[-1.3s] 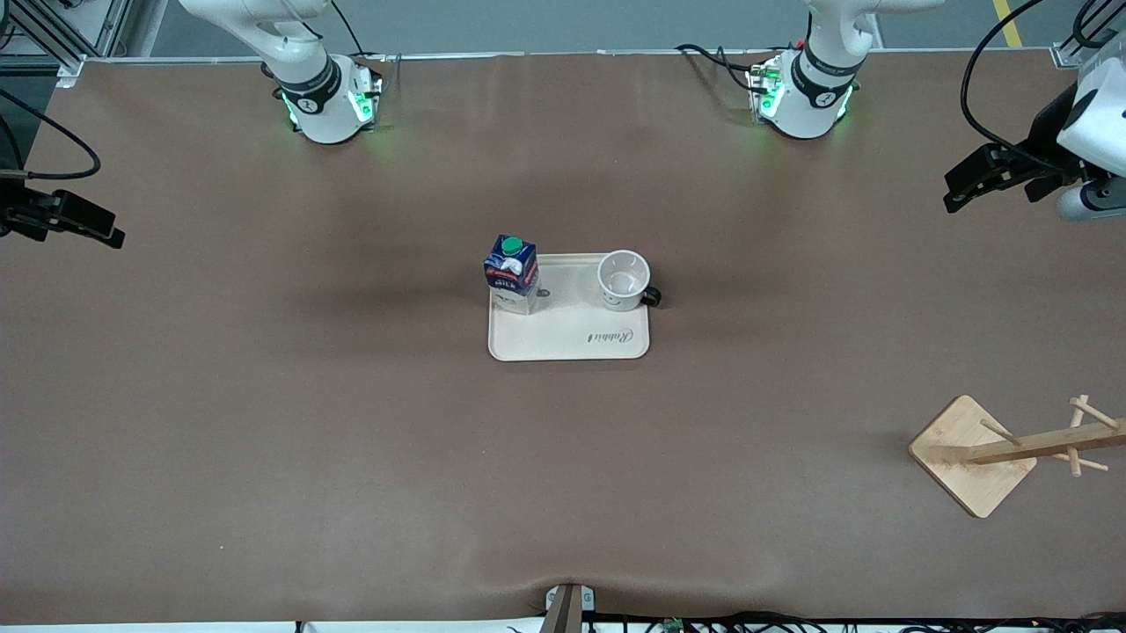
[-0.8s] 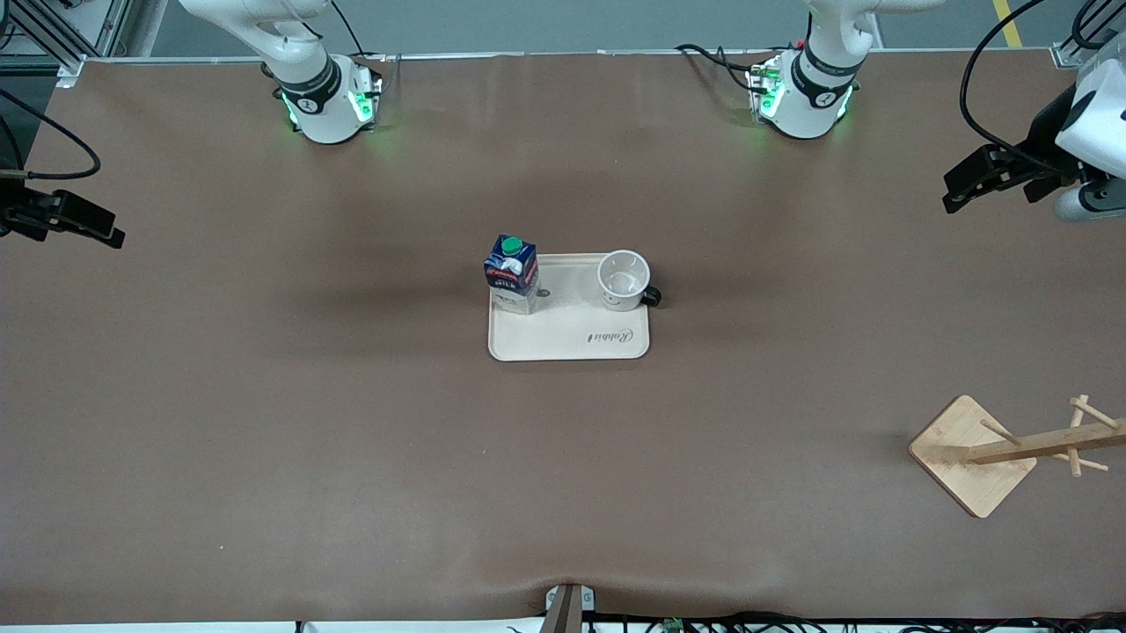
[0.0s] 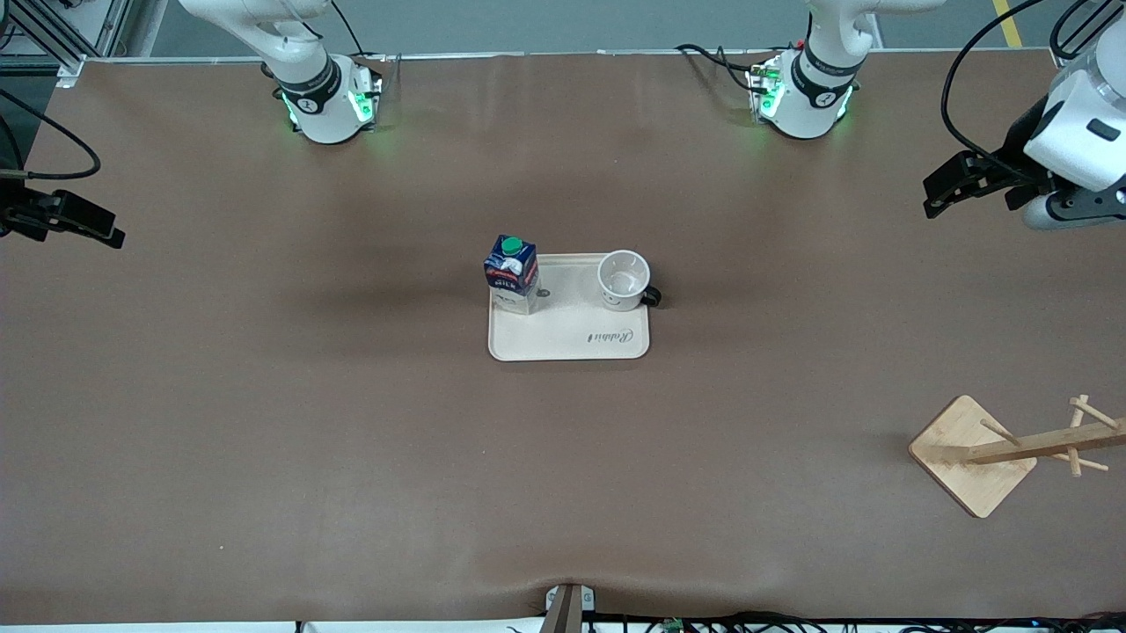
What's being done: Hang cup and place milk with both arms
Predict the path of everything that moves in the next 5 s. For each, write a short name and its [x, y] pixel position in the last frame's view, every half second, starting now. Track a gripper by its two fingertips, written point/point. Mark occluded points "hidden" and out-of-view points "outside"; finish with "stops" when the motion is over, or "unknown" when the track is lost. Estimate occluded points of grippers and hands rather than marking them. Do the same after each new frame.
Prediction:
white smiley cup with black handle: [625, 280] [625, 280] [625, 280] [625, 280] [624, 280] [623, 282] [621, 285] [619, 288] [620, 294] [638, 304] [697, 320]
robot's left gripper: [929, 213]/[1003, 206] [928, 214]/[1002, 206] [826, 229]/[893, 215] [759, 253]/[817, 236] [670, 265]/[717, 242] [632, 265]/[667, 234] [624, 274]/[647, 246] [620, 276]/[630, 261] [621, 275]/[623, 272] [645, 275]/[647, 272] [710, 300]/[714, 298]
robot's right gripper: [47, 234]/[118, 241] [47, 234]/[118, 241] [47, 234]/[118, 241] [47, 234]/[118, 241] [47, 234]/[118, 241] [47, 234]/[118, 241] [47, 234]/[119, 241] [51, 237]/[121, 243] [77, 249]/[143, 253] [102, 256]/[165, 260] [191, 250]/[245, 254]

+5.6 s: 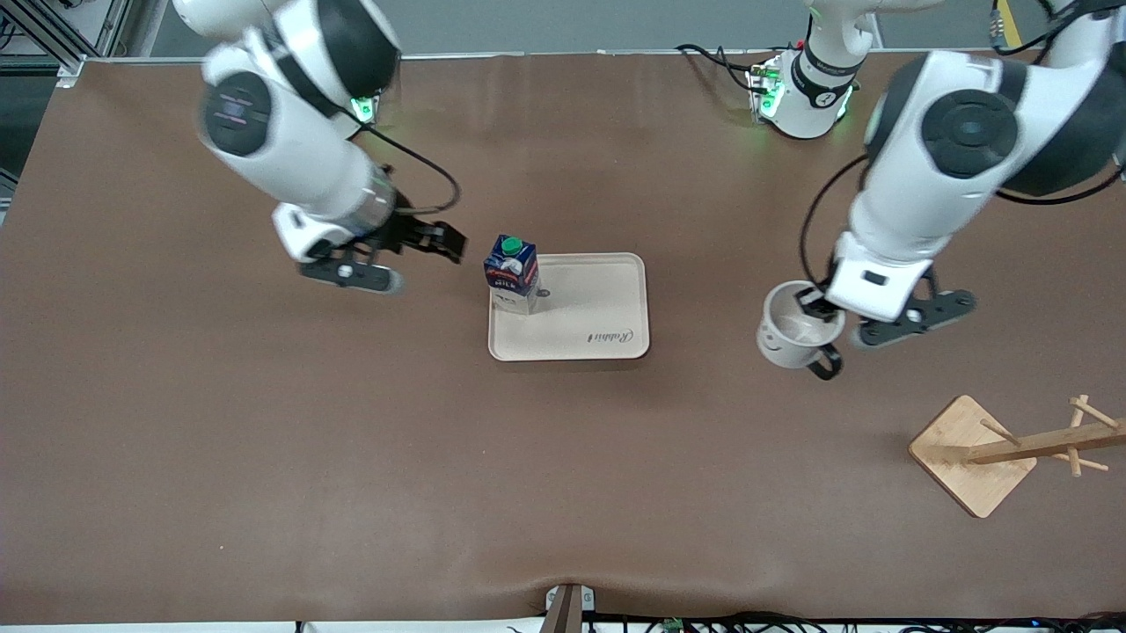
blue and white milk carton: [512, 274] [514, 278] [463, 270] [412, 263] [318, 270] [230, 287] [239, 286] [247, 275] stops
white smiley cup with black handle: [799, 327] [913, 331] [964, 341] [1016, 351] [1049, 361] [1059, 367] [1065, 369] [1057, 412] [1052, 426] [1052, 418] [1056, 408]
robot's left gripper: [826, 316]/[830, 315] [944, 329]/[949, 328] [1018, 334]/[1023, 334] [1061, 348]/[1066, 349] [1080, 364]/[1085, 364] [1095, 366]/[1100, 366] [1096, 367]/[1101, 367] [1094, 364]/[1117, 364] [1071, 366]/outside [1042, 350]/[1110, 352] [1003, 313]/[1073, 312]
robot's right gripper: [404, 249]/[459, 258] [479, 249]/[528, 266] [493, 255]/[525, 269] [466, 251]/[490, 266] [253, 264]/[278, 276] [167, 287]/[190, 292] [193, 279]/[215, 283] [164, 272]/[211, 279] [106, 275]/[164, 279] [74, 254]/[137, 260] [36, 236]/[105, 242]

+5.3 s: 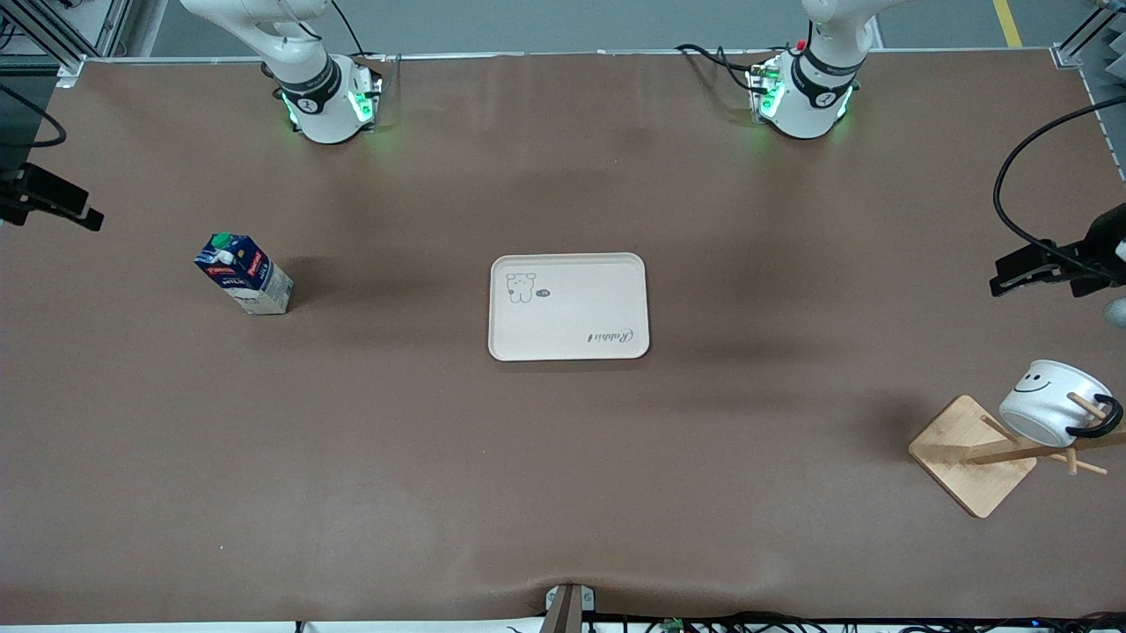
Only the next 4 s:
robot's left gripper: [995, 292]/[1068, 292] [978, 249]/[1056, 252] [950, 228]/[1029, 232] [947, 216]/[1024, 219] [944, 216]/[1020, 219] [934, 214]/[1008, 220] stops
robot's right gripper: [27, 219]/[98, 224] outside/[65, 194] outside/[62, 193] outside/[59, 202] outside/[56, 216] outside/[56, 213] outside/[62, 195] outside/[60, 197] outside/[49, 220]

